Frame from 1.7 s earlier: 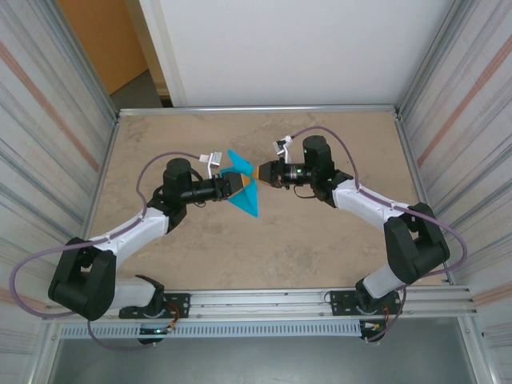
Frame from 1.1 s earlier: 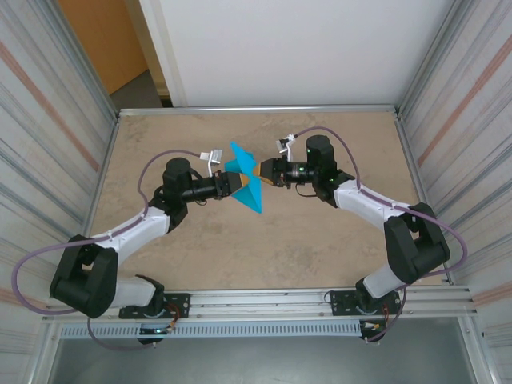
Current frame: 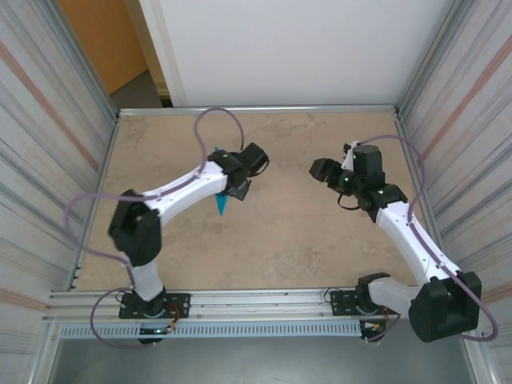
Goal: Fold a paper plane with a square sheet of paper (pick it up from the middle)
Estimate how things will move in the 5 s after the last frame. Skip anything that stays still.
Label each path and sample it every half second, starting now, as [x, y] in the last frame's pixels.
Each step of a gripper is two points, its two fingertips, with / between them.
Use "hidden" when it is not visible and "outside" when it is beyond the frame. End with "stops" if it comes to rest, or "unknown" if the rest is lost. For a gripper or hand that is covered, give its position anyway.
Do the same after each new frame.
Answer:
blue folded paper: [222, 181] [229, 183] [232, 188] [231, 196] [230, 198] [228, 200] [243, 204] [253, 206] stops
robot's left gripper: [229, 186]/[230, 186] [222, 193]/[223, 194] [230, 200]/[234, 204] [258, 210]/[269, 215] [223, 201]/[235, 198] [218, 202]/[229, 198] [232, 203]/[239, 199] [245, 212]/[249, 208] stops
robot's right gripper: [312, 167]/[325, 175] [326, 178]/[338, 187] [326, 181]/[338, 191] [325, 180]/[338, 192] [305, 186]/[319, 196] [290, 189]/[305, 198] [268, 201]/[282, 211] [263, 211]/[272, 218] [260, 214]/[267, 219] [257, 211]/[263, 216] [259, 212]/[260, 213]

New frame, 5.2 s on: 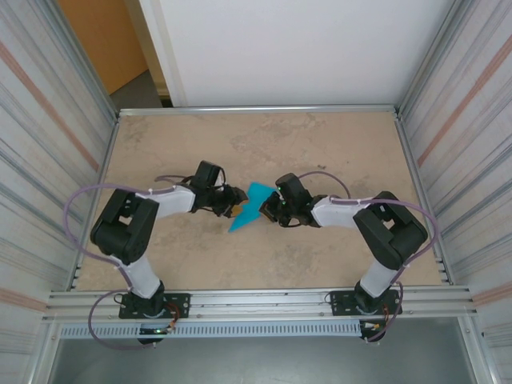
blue folded paper: [255, 203] [263, 198] [264, 197] [264, 197] [264, 200] [265, 203] [269, 204] stops
robot's left gripper: [243, 209]/[248, 202] [236, 206]/[251, 205] [249, 204]/[262, 214] [252, 205]/[260, 212] [256, 210]/[260, 215] [256, 217]/[259, 220] [260, 216]/[261, 217] [262, 217]/[262, 217] [265, 215]/[265, 215] [269, 217]/[269, 217] [270, 215]/[270, 215]
robot's right gripper: [261, 210]/[261, 210] [268, 204]/[268, 204] [268, 198]/[268, 198] [268, 200]/[268, 200] [268, 202]/[268, 202] [271, 198]/[278, 207] [284, 190]/[294, 201] [277, 199]/[291, 207] [270, 205]/[285, 211] [272, 200]/[285, 206] [275, 204]/[287, 209]

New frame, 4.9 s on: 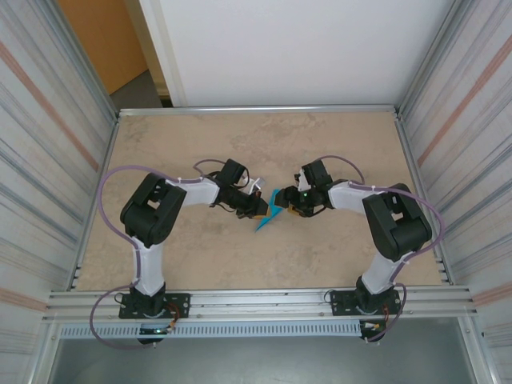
robot's left gripper: [270, 216]/[270, 216] [268, 217]/[269, 217] [264, 220]/[269, 218] [256, 223]/[263, 221] [257, 225]/[263, 224] stops
robot's right gripper: [275, 204]/[287, 209] [275, 204]/[287, 209] [275, 205]/[288, 210] [275, 205]/[288, 210] [275, 205]/[288, 210] [277, 207]/[288, 211] [278, 207]/[288, 211] [275, 204]/[288, 209] [272, 202]/[279, 205] [270, 201]/[273, 203] [275, 205]/[278, 206]

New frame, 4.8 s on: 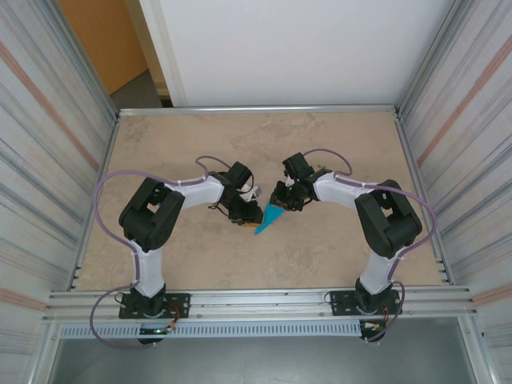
robot's left gripper: [257, 226]/[261, 225] [257, 226]/[261, 225] [257, 226]/[261, 225] [257, 221]/[262, 221] [268, 216]/[270, 216] [269, 221]/[269, 221] [266, 222]/[266, 222] [266, 221]/[267, 221] [269, 217]/[270, 217] [266, 218]/[267, 218] [266, 218]/[266, 218]
robot's right gripper: [272, 203]/[275, 204] [277, 207]/[279, 208] [279, 211]/[281, 212] [279, 210]/[281, 211] [279, 210]/[281, 211] [277, 209]/[279, 210] [274, 198]/[277, 200] [272, 201]/[275, 202] [272, 202]/[274, 203] [271, 200]/[274, 201] [268, 205]/[270, 205]

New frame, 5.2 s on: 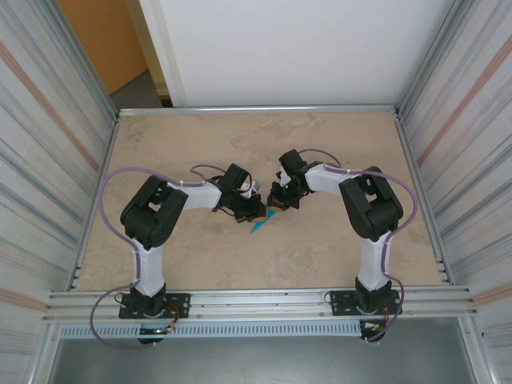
robot's left gripper: [266, 218]/[266, 218] [266, 218]/[268, 218] [268, 222]/[268, 221] [261, 225]/[261, 225] [254, 229]/[255, 229] [249, 233]/[249, 233] [258, 220]/[258, 220] stops
robot's right gripper: [269, 207]/[270, 207] [269, 208]/[270, 208] [270, 208]/[270, 208] [270, 208]/[270, 209] [270, 208]/[270, 208] [270, 208]/[270, 209] [269, 208]/[270, 208] [267, 205]/[268, 206] [267, 206]/[268, 206] [270, 205]/[270, 206] [289, 192]/[290, 193]

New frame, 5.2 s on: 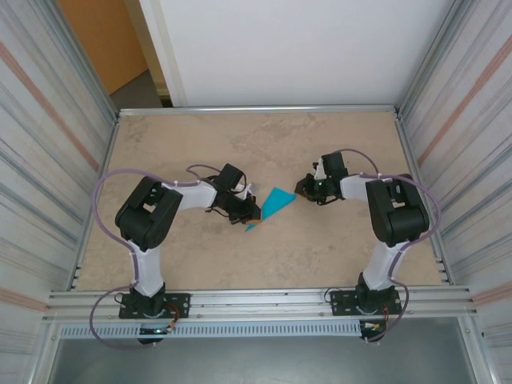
blue folded paper: [273, 204] [273, 204] [273, 204] [273, 204] [273, 204] [268, 203] [256, 204] [246, 208] [251, 211] stops
robot's left gripper: [261, 221]/[262, 221] [239, 192]/[250, 188] [202, 205]/[224, 198] [199, 209]/[221, 202] [199, 209]/[221, 202] [199, 211]/[221, 203] [199, 209]/[216, 196] [215, 219]/[228, 209] [235, 216]/[243, 212] [243, 210]/[243, 209] [238, 212]/[238, 212]
robot's right gripper: [295, 190]/[297, 192] [283, 185]/[298, 191] [259, 198]/[279, 205] [268, 206]/[280, 211] [270, 207]/[279, 212] [277, 212]/[277, 212] [253, 197]/[253, 197] [255, 210]/[256, 210] [259, 211]/[259, 211] [260, 211]/[260, 211] [266, 209]/[266, 209]

